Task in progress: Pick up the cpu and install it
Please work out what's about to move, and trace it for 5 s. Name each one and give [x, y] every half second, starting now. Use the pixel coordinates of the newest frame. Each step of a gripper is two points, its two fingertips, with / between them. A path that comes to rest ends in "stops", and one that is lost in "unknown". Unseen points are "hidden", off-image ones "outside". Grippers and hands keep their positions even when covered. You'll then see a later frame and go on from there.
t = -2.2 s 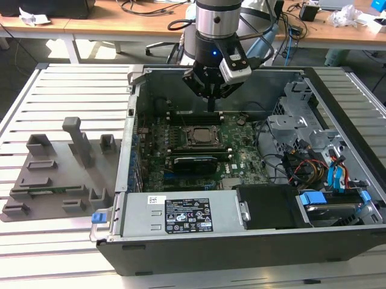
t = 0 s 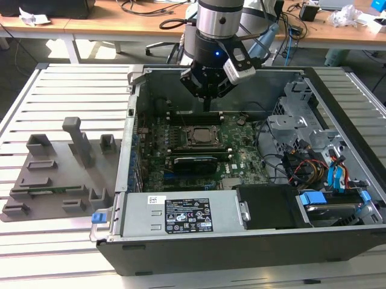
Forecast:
gripper: [206, 111]/[205, 111] [205, 111]/[205, 111] [201, 111]/[200, 111] [198, 111]/[197, 111] [195, 111]/[195, 111] [191, 110]/[191, 110] [188, 109]/[187, 109] [182, 109]/[182, 109] [174, 108]/[174, 108] stops

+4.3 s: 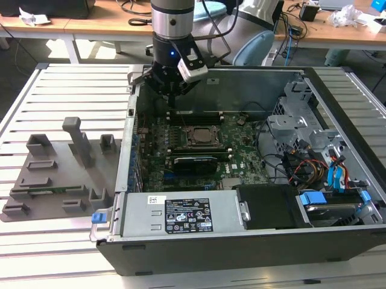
thin metal CPU socket lever: [182, 117] [182, 117] [182, 117] [183, 117] [184, 117] [186, 116] [188, 116] [189, 116] [192, 118] [194, 119] [196, 120]
gripper: [172, 108]/[172, 108] [172, 109]/[172, 109] [175, 111]/[174, 111] [177, 111]/[177, 111] [180, 111]/[179, 111] [182, 111]/[182, 111] [185, 111]/[184, 111] [186, 111]/[186, 111] [189, 111]/[188, 111] stops

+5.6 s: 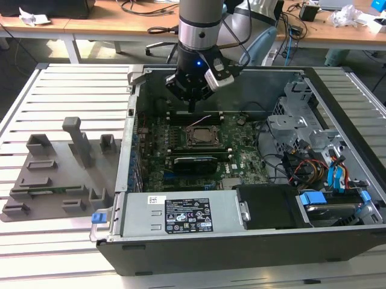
gripper: [191, 112]/[191, 112] [191, 112]/[191, 112] [193, 114]/[193, 114] [193, 114]/[193, 114] [193, 114]/[193, 114] [193, 116]/[193, 116] [193, 118]/[193, 118] stops

